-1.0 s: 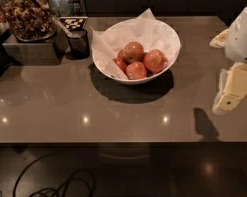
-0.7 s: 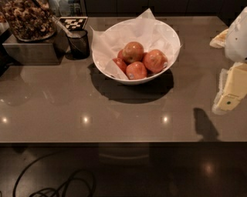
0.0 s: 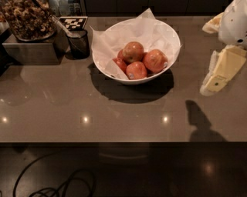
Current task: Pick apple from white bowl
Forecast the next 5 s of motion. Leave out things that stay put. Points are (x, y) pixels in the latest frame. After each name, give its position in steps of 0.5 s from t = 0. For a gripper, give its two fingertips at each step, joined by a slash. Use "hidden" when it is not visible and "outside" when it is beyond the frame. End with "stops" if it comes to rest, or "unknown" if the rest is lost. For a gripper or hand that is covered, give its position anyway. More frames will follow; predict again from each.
robot gripper: (204, 92)/(204, 29) (187, 74)/(188, 17) (176, 64)/(176, 11) (172, 63)/(178, 12) (167, 60)/(174, 16) (161, 57)/(167, 22) (155, 57)/(160, 27) (150, 57)/(154, 31) (147, 58)/(150, 35) (146, 61)/(149, 38) (148, 64)/(151, 42)

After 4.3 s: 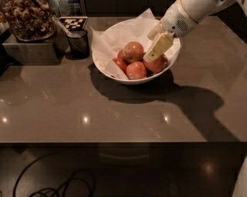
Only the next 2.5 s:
robot gripper: (146, 60)/(149, 37) (147, 63)/(150, 40) (148, 67)/(151, 44) (149, 69)/(152, 47) (150, 68)/(153, 49) (150, 68)/(153, 50)

